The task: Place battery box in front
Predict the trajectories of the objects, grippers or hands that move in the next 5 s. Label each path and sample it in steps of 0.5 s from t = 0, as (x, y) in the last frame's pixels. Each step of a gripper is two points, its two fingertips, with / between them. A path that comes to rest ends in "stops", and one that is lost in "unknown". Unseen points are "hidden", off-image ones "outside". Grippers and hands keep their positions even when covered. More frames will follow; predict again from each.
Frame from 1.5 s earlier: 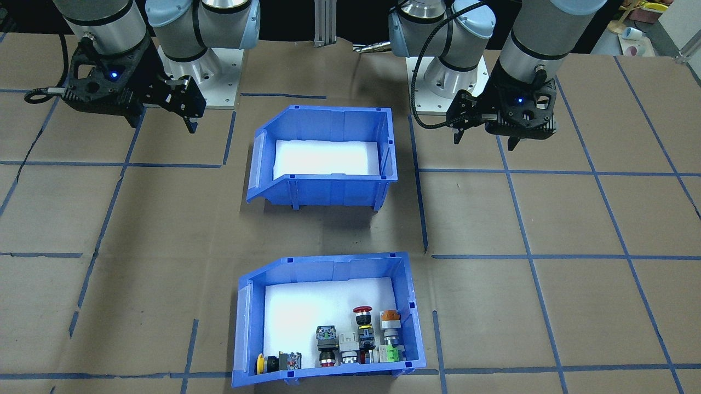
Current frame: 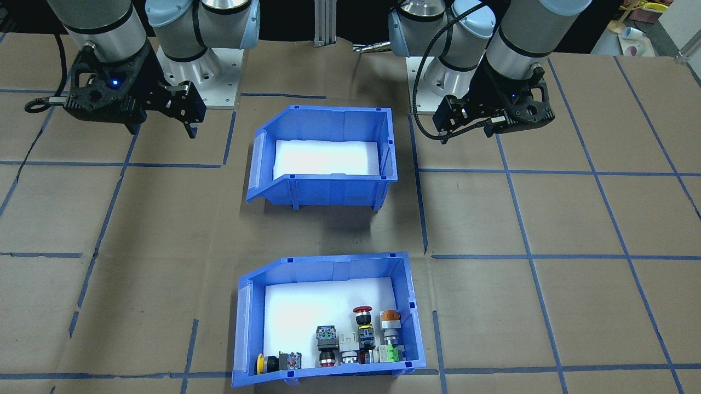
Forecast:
blue bin with batteries: (323, 156) (323, 156) (323, 156) (323, 156) (323, 156) (323, 156) (323, 156) (323, 156) (324, 156) (335, 160) (363, 188)
blue bin with push buttons: (328, 317) (328, 317) (328, 317) (328, 317) (328, 317) (328, 317) (328, 317) (328, 317) (330, 318) (301, 326) (229, 324)
left gripper: (134, 132)/(193, 137) (152, 167)/(195, 167) (170, 202)/(197, 198) (202, 234)/(215, 227) (288, 261)/(292, 252) (331, 276)/(332, 266) (340, 283)/(341, 273) (348, 290)/(349, 279) (347, 281)/(349, 272) (317, 284)/(318, 276) (237, 281)/(239, 272)
right gripper: (444, 142)/(493, 135) (414, 130)/(448, 121) (385, 117)/(402, 107) (360, 107)/(364, 97) (349, 108)/(352, 98) (344, 111)/(346, 102) (343, 117)/(345, 109) (343, 123)/(344, 115) (339, 121)/(340, 113) (340, 127)/(342, 120) (362, 155)/(364, 147)

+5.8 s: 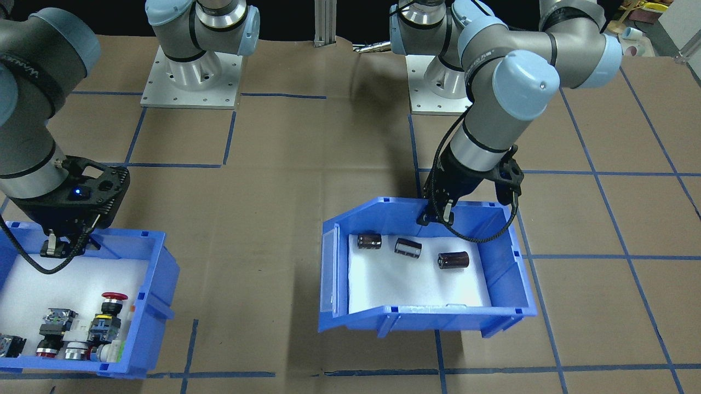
blue bin with batteries: (425, 266) (384, 289) (344, 312) (315, 322) (305, 319) stops
blue bin with push buttons: (70, 299) (78, 270) (85, 241) (95, 221) (108, 208) (122, 194) (135, 179) (156, 169) (192, 168) (228, 167) (263, 174)
left gripper: (53, 255)/(58, 246) (62, 227)/(67, 219) (72, 199)/(76, 191) (84, 179)/(88, 171) (99, 166)/(103, 159) (115, 153)/(119, 145) (131, 139)/(134, 132) (156, 129)/(159, 123) (200, 130)/(202, 123) (245, 130)/(246, 124) (280, 137)/(280, 131)
right gripper: (424, 224)/(426, 217) (390, 251)/(392, 243) (357, 279)/(358, 269) (331, 290)/(333, 280) (320, 288)/(322, 278) (317, 289)/(319, 279) (315, 290)/(316, 281) (321, 281)/(324, 270) (345, 248)/(354, 236) (369, 216)/(384, 201) (403, 162)/(444, 146)

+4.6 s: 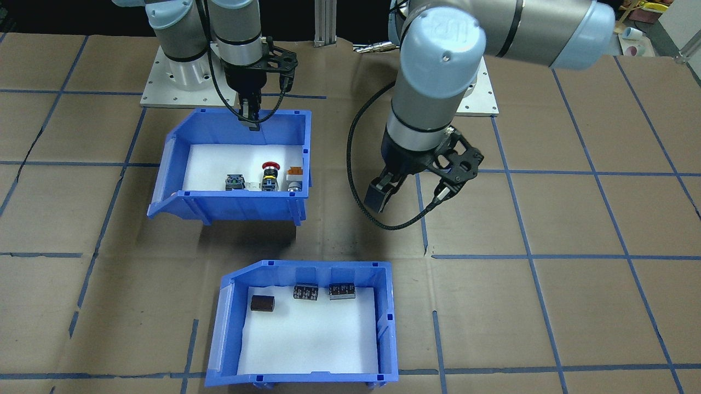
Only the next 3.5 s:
blue bin with push buttons: (234, 166) (269, 175) (284, 178) (290, 180) stops
left gripper: (253, 130)/(254, 124) (285, 139)/(286, 133) (299, 145)/(299, 138) (292, 149)/(292, 139) (265, 153)/(265, 138) (221, 149)/(240, 138) (172, 144)/(214, 139) (139, 140)/(197, 139)
right gripper: (373, 210)/(390, 195) (410, 151)/(456, 135) (422, 128)/(478, 125) (429, 118)/(488, 124) stops

